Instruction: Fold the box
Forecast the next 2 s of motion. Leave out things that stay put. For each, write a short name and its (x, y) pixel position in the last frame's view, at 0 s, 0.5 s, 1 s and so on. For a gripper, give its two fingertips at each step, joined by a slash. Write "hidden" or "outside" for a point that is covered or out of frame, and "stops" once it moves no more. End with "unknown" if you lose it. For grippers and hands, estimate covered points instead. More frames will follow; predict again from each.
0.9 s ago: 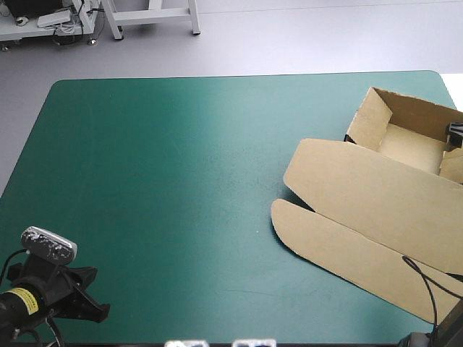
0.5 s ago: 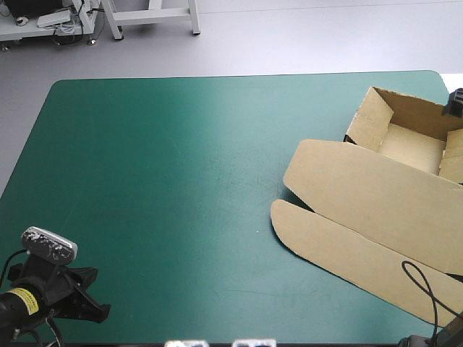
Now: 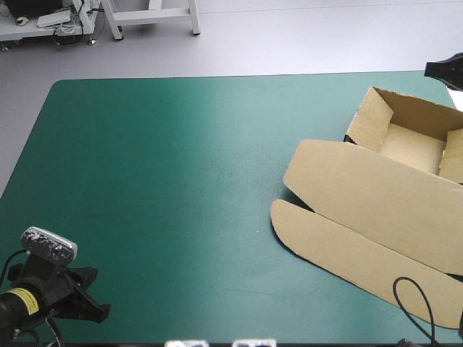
left gripper: (109, 307)/(96, 270) (112, 297)/(100, 257) (122, 302)/(110, 265) (128, 311)/(116, 279) (130, 313)/(117, 282)
right gripper: (425, 74)/(427, 65) (383, 153)/(386, 123) (361, 257)/(366, 221) (356, 307)/(367, 272) (356, 326)/(366, 286)

